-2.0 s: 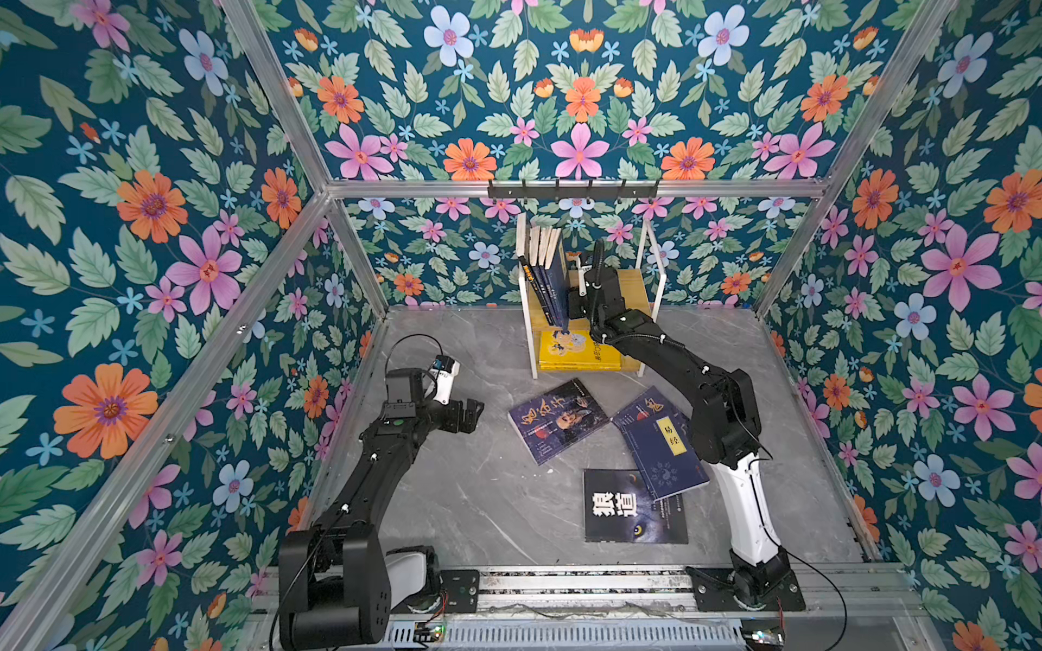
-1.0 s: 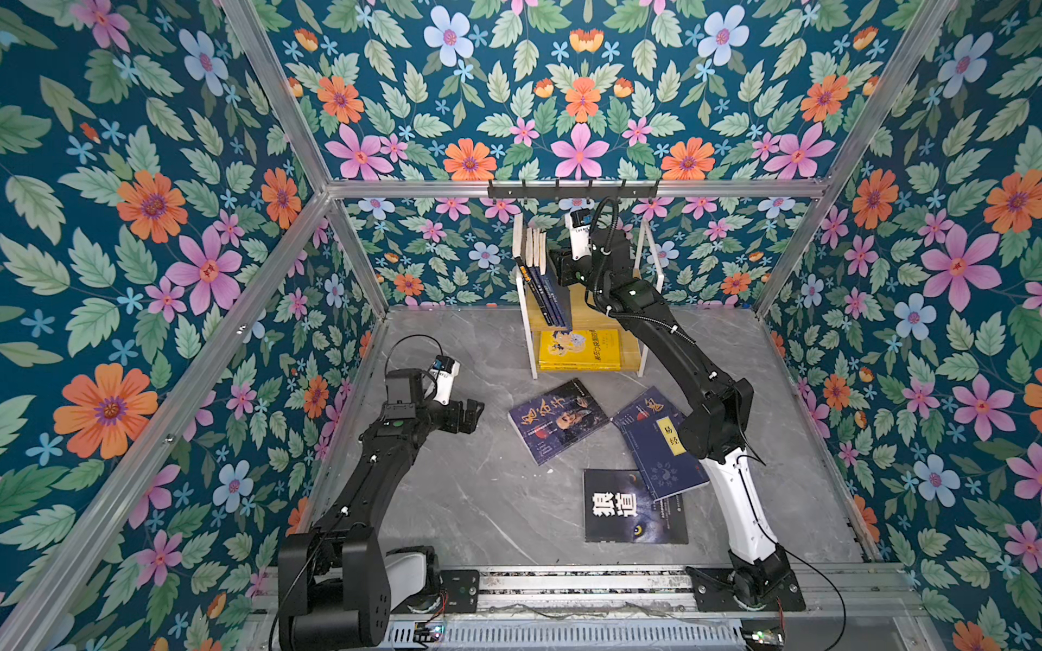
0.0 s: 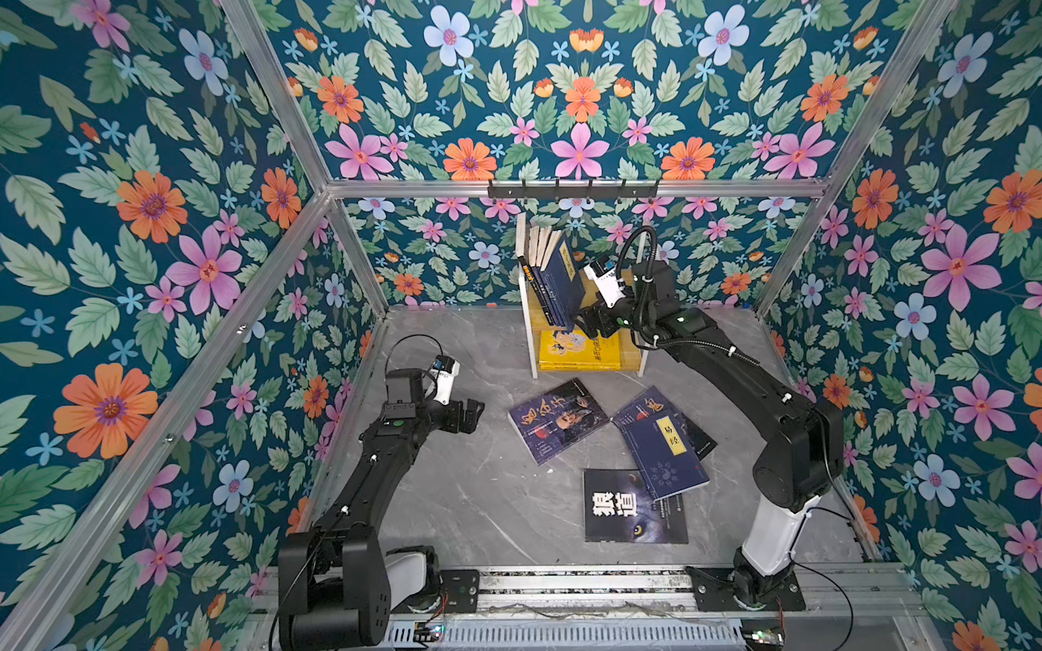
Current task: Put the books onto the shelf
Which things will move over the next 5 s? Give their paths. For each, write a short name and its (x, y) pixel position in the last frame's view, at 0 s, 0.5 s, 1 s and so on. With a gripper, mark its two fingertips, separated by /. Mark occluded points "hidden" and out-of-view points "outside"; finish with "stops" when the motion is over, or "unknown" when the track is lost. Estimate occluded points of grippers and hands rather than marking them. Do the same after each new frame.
robot's left gripper: (447, 399)/(483, 406) (448, 399)/(483, 407) (447, 400)/(482, 407) (446, 401)/(481, 408) (446, 402)/(481, 408) (456, 408)/(489, 410) (477, 425)/(504, 419) (487, 435)/(509, 424) (500, 438)/(519, 427) (501, 436)/(513, 428) (504, 430)/(508, 427)
robot's right gripper: (571, 315)/(597, 295) (572, 338)/(595, 315) (564, 338)/(583, 315) (565, 325)/(582, 305) (564, 322)/(579, 302) (575, 331)/(592, 311) (585, 398)/(607, 383) (581, 404)/(604, 400) (569, 412)/(590, 409) (561, 420)/(583, 417) (561, 419)/(583, 417)

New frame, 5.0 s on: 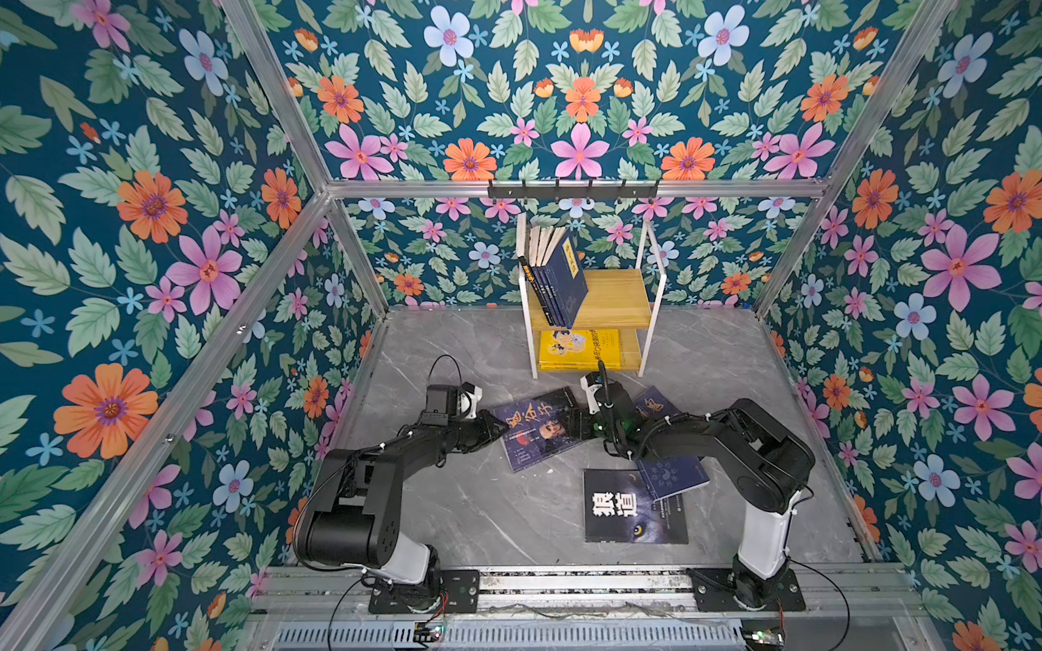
purple illustrated book: (541, 426) (541, 425) (542, 422) (544, 423) (545, 422) (545, 415) (557, 402) (585, 389) (597, 371) (593, 352) (589, 347)
robot's left gripper: (504, 430)/(508, 427) (506, 427)/(507, 426) (509, 420)/(510, 419) (510, 421)/(512, 420) (508, 421)/(514, 419) (467, 402)/(493, 397) (438, 381)/(477, 381) (436, 403)/(474, 406) (443, 402)/(481, 409) stops
robot's right gripper: (561, 419)/(583, 417) (574, 424)/(596, 414) (559, 461)/(572, 429) (550, 458)/(556, 427) (552, 438)/(554, 430) (554, 426)/(555, 422) (565, 414)/(566, 410) (588, 412)/(589, 408) (611, 387)/(613, 382) (597, 357)/(597, 353) (589, 345)/(590, 340)

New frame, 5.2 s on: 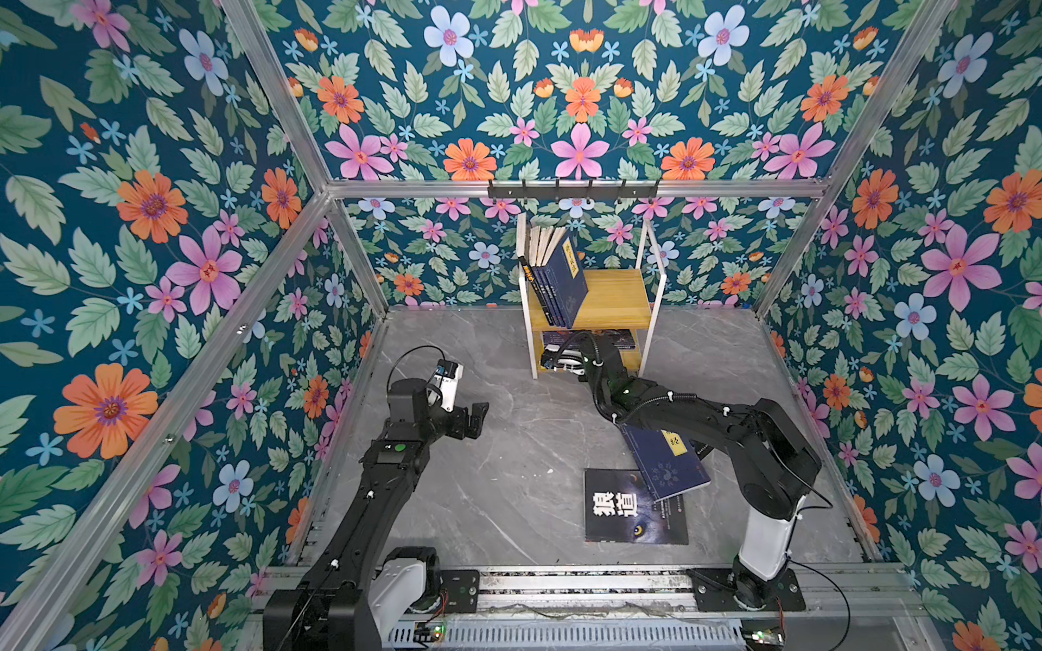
robot's right gripper: (588, 341)/(588, 337) (587, 368)/(588, 364) (588, 363)/(589, 359) (582, 372)/(584, 358) (591, 386)/(593, 367) (595, 376)/(597, 362) (591, 369)/(593, 356) (597, 375)/(599, 358) (613, 374)/(615, 360) (613, 369)/(615, 359) (613, 365)/(614, 357)

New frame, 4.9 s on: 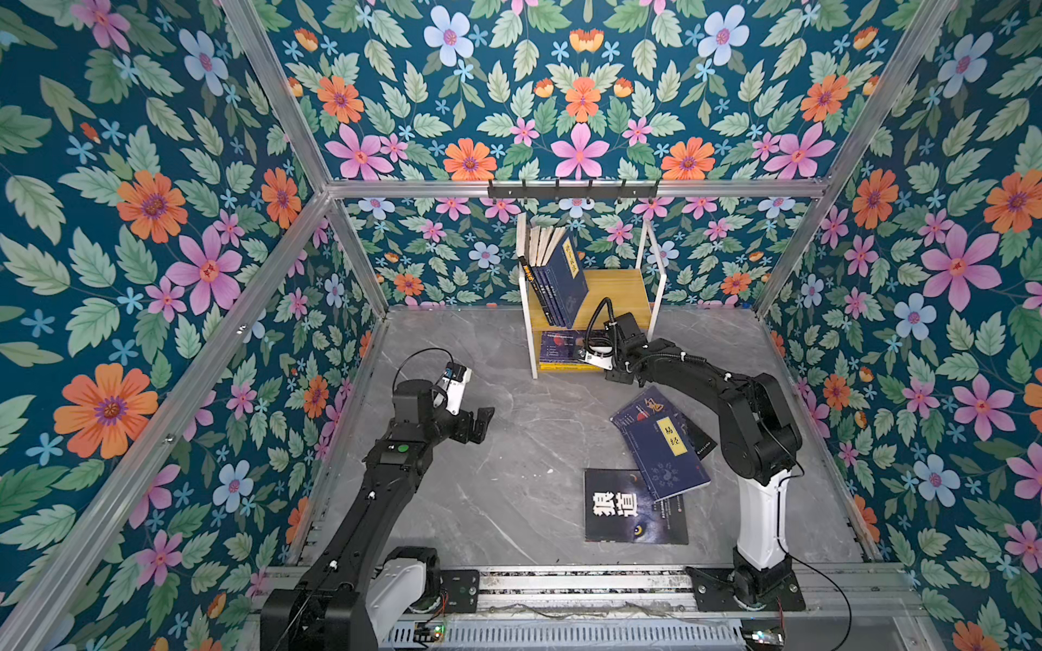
navy book with yellow label: (664, 451) (664, 451) (664, 451) (664, 451) (664, 451) (664, 450) (663, 449) (658, 444) (652, 428) (638, 408) (602, 404)
robot's left gripper: (456, 397)/(492, 410) (456, 398)/(492, 411) (459, 399)/(495, 412) (466, 395)/(500, 406) (467, 394)/(500, 404) (468, 396)/(501, 407) (468, 397)/(501, 407) (470, 398)/(502, 409) (477, 397)/(508, 409) (489, 390)/(516, 401) (503, 390)/(522, 400)
robot's right gripper: (613, 365)/(614, 357) (613, 364)/(614, 356) (624, 379)/(636, 363) (638, 407)/(667, 406) (679, 434)/(706, 452) (685, 466)/(709, 497) (687, 469)/(696, 486) (694, 467)/(695, 469) (684, 431)/(685, 432) (673, 408)/(673, 409) (631, 399)/(631, 399)

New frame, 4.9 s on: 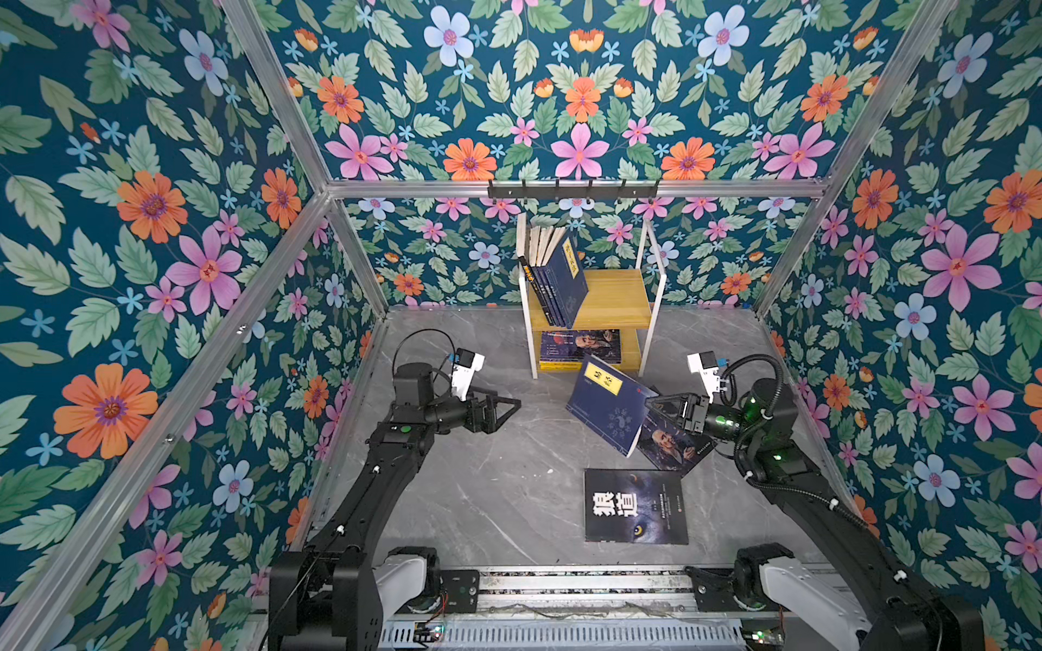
navy book with yellow label: (612, 404) (575, 407) (551, 408) (544, 405) (544, 399) (538, 396) (536, 395) (537, 395) (550, 398) (585, 377) (612, 324)
robot's left gripper: (497, 393)/(520, 402) (509, 391)/(523, 400) (515, 395)/(524, 405) (519, 397)/(522, 400) (518, 396)/(519, 397) (514, 394)/(515, 394) (512, 393)/(514, 394) (509, 392)/(510, 392) (505, 391)/(516, 391) (491, 387)/(515, 392) (472, 393)/(506, 403)
robot's right gripper: (645, 401)/(645, 402) (616, 398)/(616, 398) (591, 396)/(591, 396) (595, 390)/(595, 390) (596, 394)/(602, 393) (578, 430)/(595, 412) (529, 440)/(540, 414) (530, 408)/(530, 407) (549, 406)/(550, 404) (590, 395)/(593, 392) (629, 343)/(632, 342)

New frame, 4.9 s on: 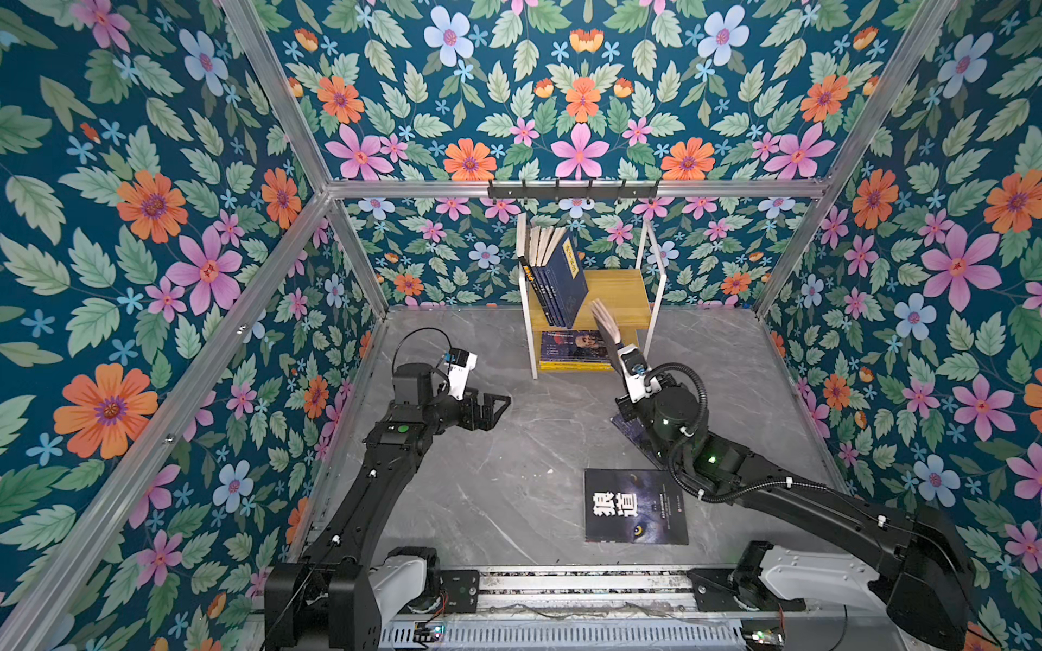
navy book with yellow label: (612, 342) (612, 273) (595, 275) (580, 277) (573, 278) stops
robot's right gripper: (622, 363)/(625, 361) (616, 288)/(620, 288) (594, 286)/(597, 285) (579, 287)/(582, 286) (568, 299)/(580, 296) (568, 300)/(583, 294) (592, 291)/(601, 289) (590, 297)/(598, 296) (582, 294)/(590, 293) (582, 292)/(596, 291) (608, 305)/(626, 304)

